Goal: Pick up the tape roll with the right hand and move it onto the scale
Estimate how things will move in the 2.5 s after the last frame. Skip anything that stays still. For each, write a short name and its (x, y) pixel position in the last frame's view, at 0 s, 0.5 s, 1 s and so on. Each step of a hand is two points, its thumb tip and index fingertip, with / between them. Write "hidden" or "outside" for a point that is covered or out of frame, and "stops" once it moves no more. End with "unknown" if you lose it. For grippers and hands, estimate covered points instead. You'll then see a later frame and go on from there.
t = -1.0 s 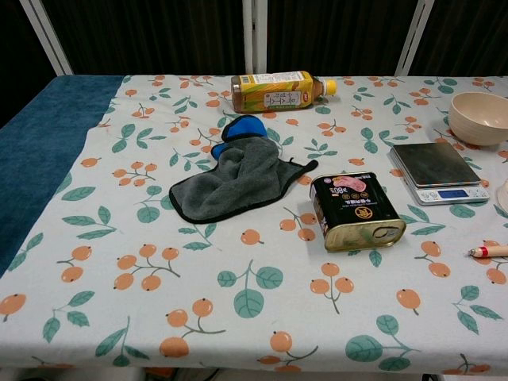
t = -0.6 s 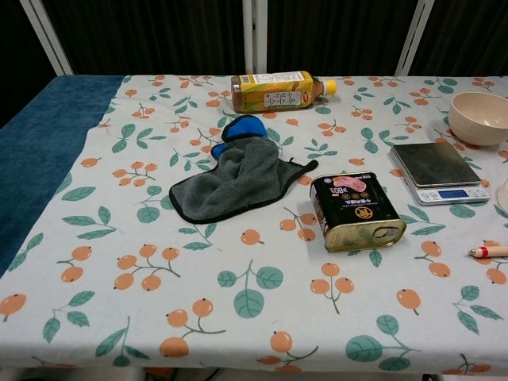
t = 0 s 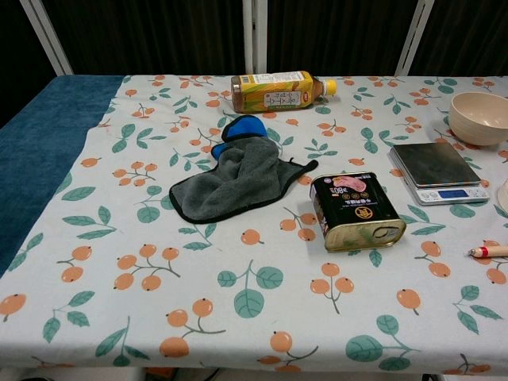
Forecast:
white tape roll: (505, 196) (505, 196) (505, 196) (504, 153) (472, 142) (450, 148)
right robot hand: outside outside outside outside (468, 167)/(438, 92) (454, 173)/(423, 101)

